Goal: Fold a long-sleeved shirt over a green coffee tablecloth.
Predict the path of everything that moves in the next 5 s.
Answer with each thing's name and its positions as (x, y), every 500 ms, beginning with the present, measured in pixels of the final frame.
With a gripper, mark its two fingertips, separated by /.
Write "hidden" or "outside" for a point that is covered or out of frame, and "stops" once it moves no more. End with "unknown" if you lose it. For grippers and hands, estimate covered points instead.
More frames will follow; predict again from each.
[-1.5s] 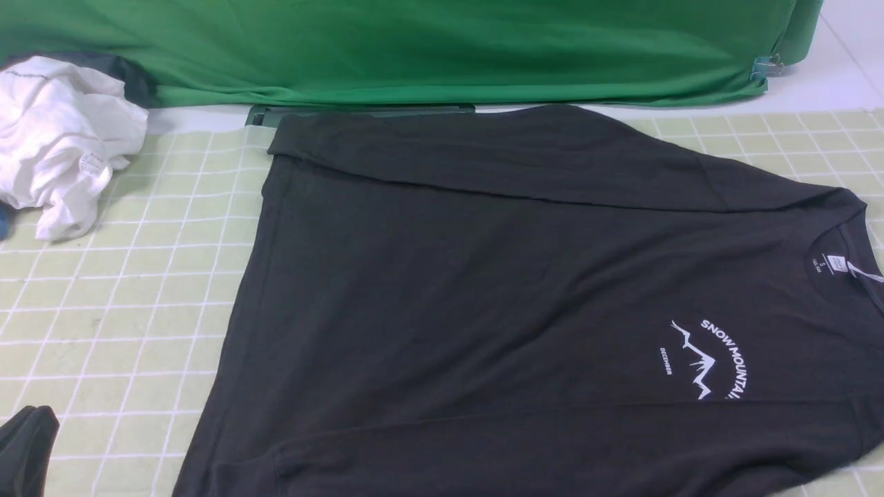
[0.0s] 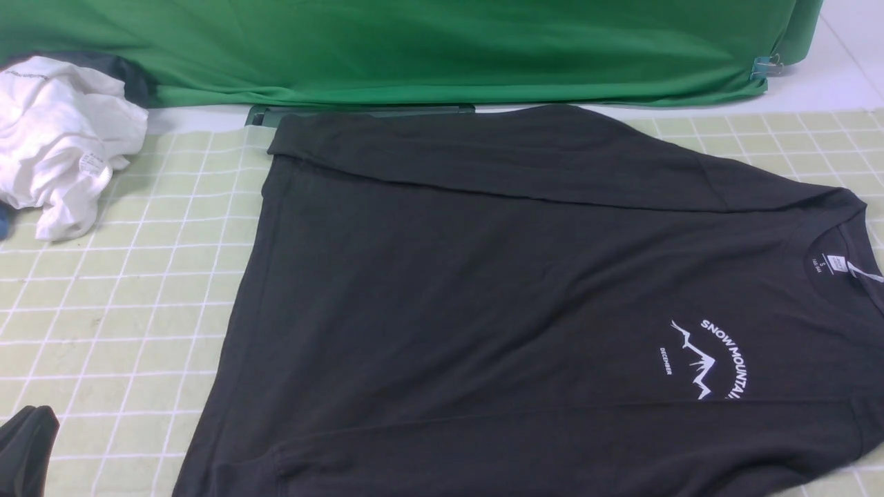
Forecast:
robot's left gripper: (37, 422)/(40, 422) (37, 422)/(40, 422) (73, 403)/(73, 402) (14, 373)/(14, 372) outside (202, 462)/(214, 459) (187, 470)/(223, 463) (223, 473)/(256, 464) (216, 466)/(250, 458) (233, 462)/(243, 460) (239, 416)/(242, 416)

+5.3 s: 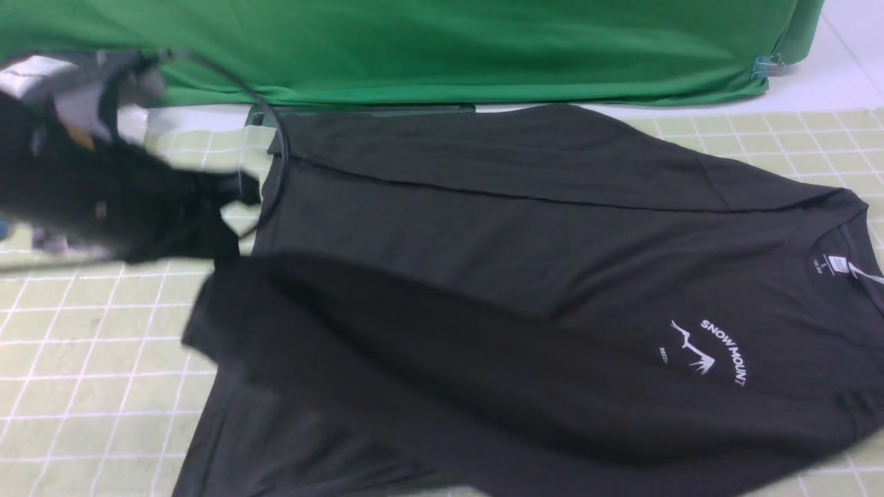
black long-sleeved shirt: (517, 318) (510, 304) (508, 300) (508, 300) (508, 300) (508, 300) (508, 300) (506, 300) (504, 305) stops
robot's left gripper: (222, 244)/(225, 244) (255, 169)/(258, 168) (276, 206)/(283, 206) (261, 130)/(296, 117) (290, 170)/(309, 146) (285, 152)/(303, 128) (297, 152)/(302, 147) (304, 39)/(305, 37) (249, 152)/(251, 151) (236, 335)/(252, 326) (176, 262)/(236, 238)

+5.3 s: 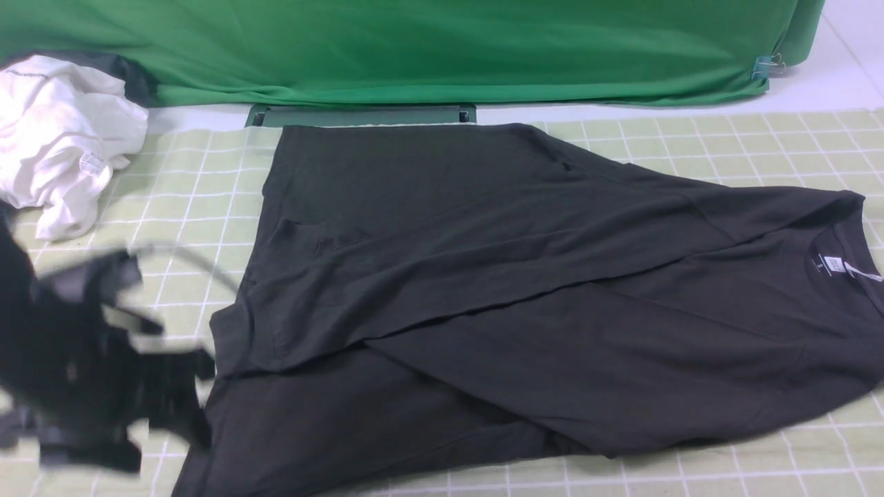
black long-sleeved shirt: (501, 308) (501, 308) (501, 308) (503, 307) (503, 307) (503, 308) (503, 308) (503, 308) (504, 308) (519, 358) (524, 357)
robot's left gripper: (141, 451)/(202, 433) outside/(210, 480) (194, 496)/(223, 485) (204, 469)/(206, 469) (201, 465)/(203, 465) (200, 476)/(202, 475) (200, 476)/(202, 476) (200, 473)/(202, 472) (191, 446)/(193, 446) outside (166, 465)/(168, 464)
robot's right gripper: outside outside outside (835, 349)/(864, 334) (692, 443)/(723, 388) (689, 469)/(706, 418) (694, 443)/(708, 406) (690, 445)/(703, 410) (691, 440)/(692, 438) outside outside

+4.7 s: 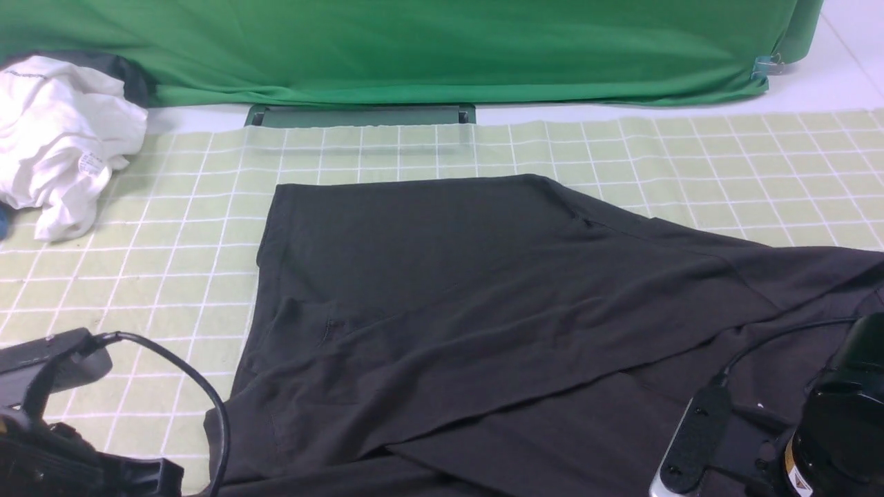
black long-sleeved shirt: (522, 367) (525, 351) (528, 334) (529, 315) (526, 289) (521, 273) (518, 265) stops
robot's left gripper: outside (166, 417)/(168, 416) (198, 325)/(199, 324) (235, 254)/(237, 253) (254, 191)/(255, 191) (241, 175)/(242, 175) (248, 188)/(258, 182) (215, 65)/(256, 39) (222, 87)/(255, 69) (228, 95)/(260, 76) (237, 114)/(244, 111)
robot's right gripper: outside (756, 447)/(757, 444) (749, 344)/(751, 342) (708, 283)/(710, 281) (669, 209)/(671, 208) (631, 176)/(633, 176) (619, 167)/(645, 149) (587, 112)/(590, 111) (534, 225)/(534, 225) (549, 120)/(550, 119) (504, 208)/(505, 207)

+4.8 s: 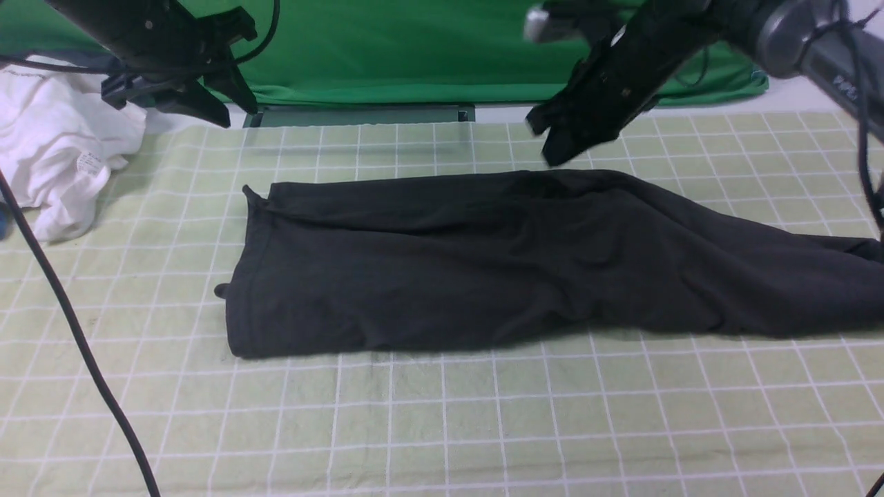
robot's left gripper: (230, 117)/(251, 107) (240, 113)/(241, 113) (240, 113)/(241, 113) (284, 209)/(285, 208) (329, 241)/(330, 241) (318, 130)/(319, 130) (295, 114)/(296, 114) (311, 117)/(312, 117) stops
robot's right gripper: (545, 160)/(546, 159) (473, 242)/(473, 242) (472, 172)/(472, 172) (571, 120)/(571, 120) (695, 35)/(695, 35) (741, 30)/(742, 30) (694, 144)/(704, 140) (593, 171)/(606, 158) (579, 194)/(591, 182) (578, 192)/(598, 176) (572, 195)/(590, 184)

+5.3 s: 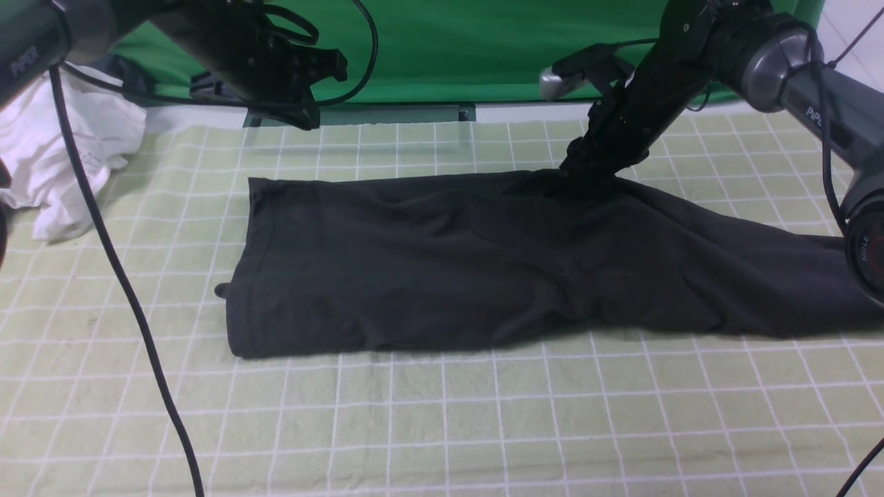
black long-sleeved shirt: (518, 265) (518, 262) (519, 259) (521, 255) (522, 253) (522, 253) (525, 253) (548, 257) stops
robot's left gripper: (313, 120)/(314, 120) (313, 123)/(314, 123) (313, 125)/(314, 125) (255, 137)/(266, 136) (211, 247)/(233, 245) (220, 224)/(245, 221) (231, 218)/(258, 214) (240, 218)/(266, 213) (228, 263)/(256, 258) (249, 315)/(285, 306) (279, 336)/(292, 332)
robot's right gripper: (568, 188)/(587, 177) (575, 165)/(578, 164) (585, 142)/(588, 141) (606, 78)/(639, 69) (806, 30)/(807, 29) outside (882, 283)/outside outside outside outside outside

